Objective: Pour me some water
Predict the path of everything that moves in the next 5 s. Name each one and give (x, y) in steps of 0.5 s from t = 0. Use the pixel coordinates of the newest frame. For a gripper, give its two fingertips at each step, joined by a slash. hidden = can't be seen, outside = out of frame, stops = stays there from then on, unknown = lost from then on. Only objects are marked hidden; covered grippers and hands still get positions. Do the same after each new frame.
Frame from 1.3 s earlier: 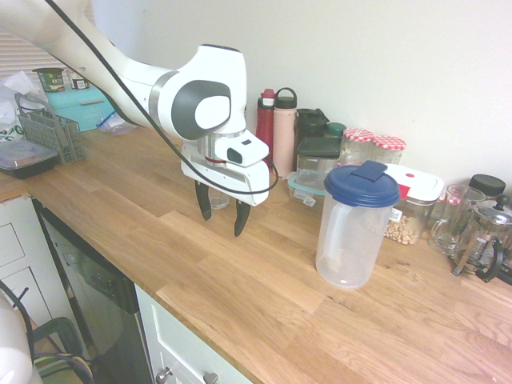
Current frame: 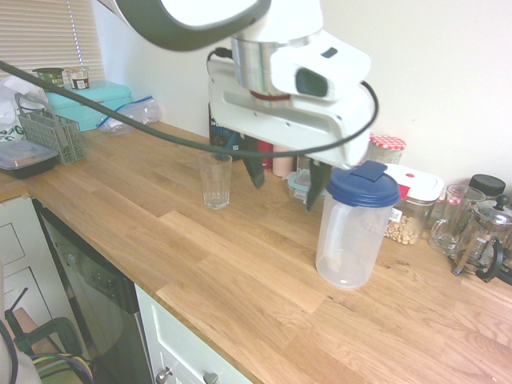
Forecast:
clear plastic pitcher with blue lid: (354, 226) (354, 226) (354, 226) (354, 226) (354, 226) (352, 224) (329, 187) (255, 146) (220, 145) (221, 158) (231, 163)
gripper: (310, 201)/(264, 181) (336, 242)/(291, 221) (359, 240)/(315, 222) (362, 237)/(318, 219) (351, 235)/(324, 224) (342, 230)/(331, 226) (331, 195)/(327, 194) (242, 119)/(238, 119) (208, 116)/(205, 117) (237, 130)/(233, 130) (238, 131)/(235, 132)

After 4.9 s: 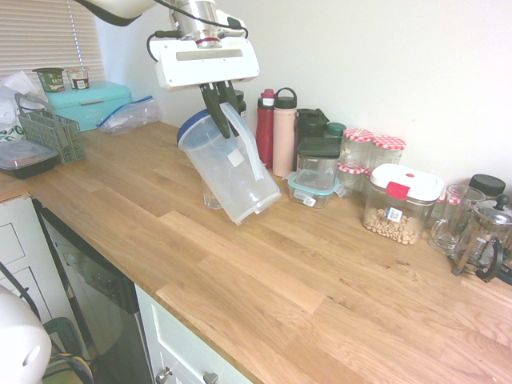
clear plastic pitcher with blue lid: (228, 163) (239, 163) (250, 162) (253, 155) (244, 143) (250, 133) (283, 159) (317, 193) (341, 214) (339, 222) (339, 227)
gripper: (235, 129)/(232, 130) (246, 128)/(244, 129) (251, 130)/(249, 131) (257, 125)/(254, 126) (247, 105)/(244, 106) (256, 103)/(252, 104) (288, 136)/(283, 136) (315, 189)/(311, 187) (324, 208)/(320, 206) (319, 226)/(315, 224) (323, 228)/(320, 226)

